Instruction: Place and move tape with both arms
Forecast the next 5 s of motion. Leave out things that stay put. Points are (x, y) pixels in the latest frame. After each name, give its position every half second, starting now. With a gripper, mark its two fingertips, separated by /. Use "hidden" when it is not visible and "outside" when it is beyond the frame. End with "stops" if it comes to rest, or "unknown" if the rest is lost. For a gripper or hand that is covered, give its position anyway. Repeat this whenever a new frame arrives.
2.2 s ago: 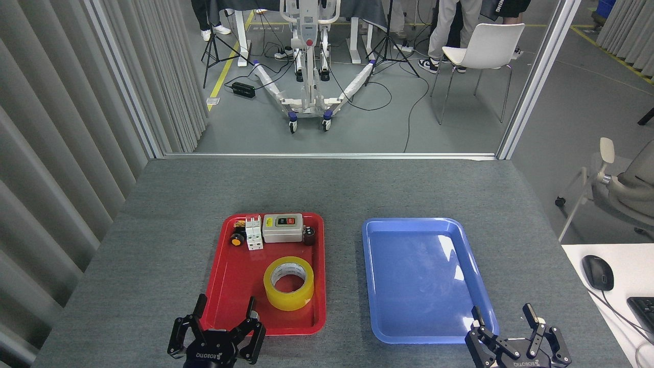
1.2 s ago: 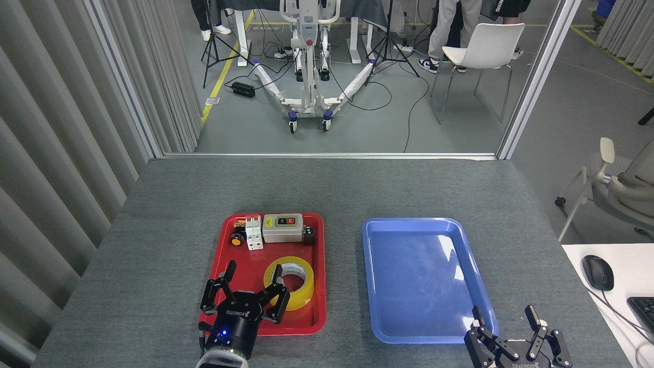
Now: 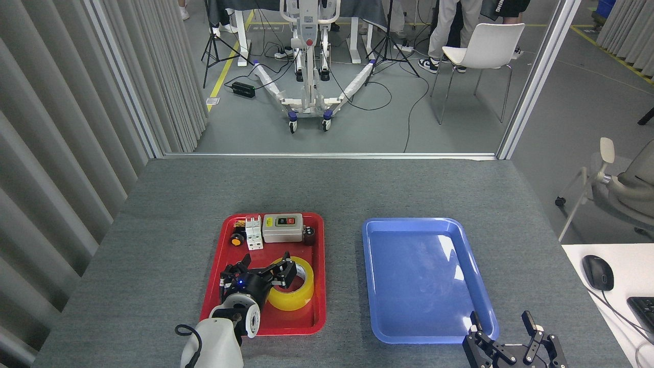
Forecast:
yellow tape roll: (289, 283) (289, 283) (289, 283) (289, 283) (289, 283) (289, 283) (289, 283) (292, 282) (292, 264) (286, 261) (281, 314)
robot's left gripper: (251, 257)/(287, 254) (254, 267)/(290, 265) (252, 274)/(288, 273) (253, 272)/(289, 272) (251, 277)/(287, 277) (259, 276)/(287, 276) (263, 276)/(279, 276) (268, 276)/(278, 276) (268, 260)/(273, 260) (278, 243)/(282, 242) (274, 308)/(275, 309)
robot's right gripper: (523, 312)/(475, 312) (525, 311)/(477, 311) (524, 313)/(476, 311) (525, 312)/(476, 310) (521, 316)/(473, 314) (527, 319)/(479, 316) (527, 312)/(479, 309) (529, 310)/(481, 307) (530, 306)/(481, 303) (524, 277)/(476, 275) (486, 269)/(457, 298)

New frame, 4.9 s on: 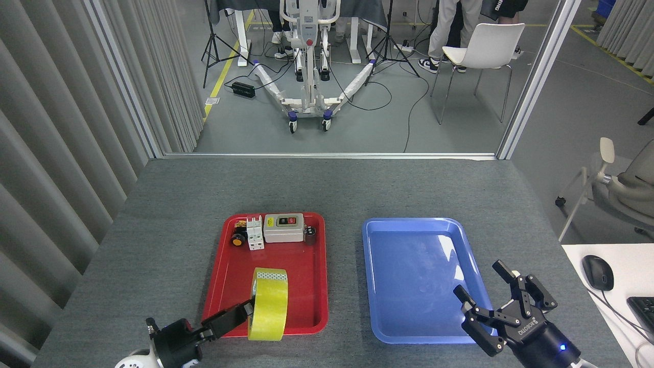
yellow tape roll: (269, 304) (338, 358) (347, 364) (345, 363) (343, 360) (342, 360) (342, 361) (342, 361) (413, 298) (462, 262) (437, 260)
robot's left gripper: (263, 298)/(263, 298) (329, 356)/(329, 359) (339, 363)/(339, 366) (335, 362)/(336, 365) (335, 357)/(335, 360) (331, 355)/(332, 358) (320, 348)/(323, 356) (305, 335)/(308, 343) (252, 280)/(266, 282) (217, 263)/(261, 263) (217, 268)/(262, 270)
robot's right gripper: (492, 263)/(457, 287) (427, 288)/(410, 332) (410, 329)/outside (360, 322)/outside (338, 329)/(332, 354) (337, 333)/(332, 350) (337, 333)/(333, 351) (337, 335)/(332, 353) (428, 266)/(419, 276) (486, 261)/(473, 260) (462, 267)/(449, 263)

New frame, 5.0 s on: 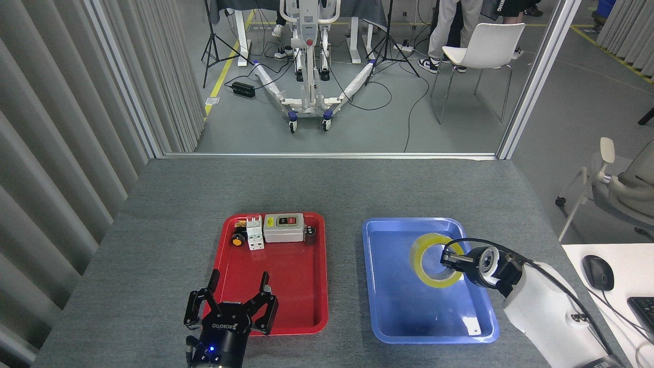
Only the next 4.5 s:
yellow tape roll: (437, 260) (434, 260) (428, 267) stops
robot's left gripper: (217, 268)/(262, 270) (225, 273)/(269, 276) (219, 284)/(262, 288) (218, 278)/(260, 282) (201, 274)/(241, 274) (188, 268)/(229, 267) (178, 267)/(220, 264) (176, 267)/(217, 264) (170, 268)/(212, 264) (170, 268)/(211, 264)
robot's right gripper: (462, 267)/(449, 263) (458, 266)/(446, 262) (453, 276)/(438, 271) (455, 279)/(438, 273) (455, 260)/(430, 253) (502, 238)/(465, 238) (532, 275)/(485, 274) (568, 285)/(516, 284) (559, 293)/(510, 295) (560, 293)/(511, 294)

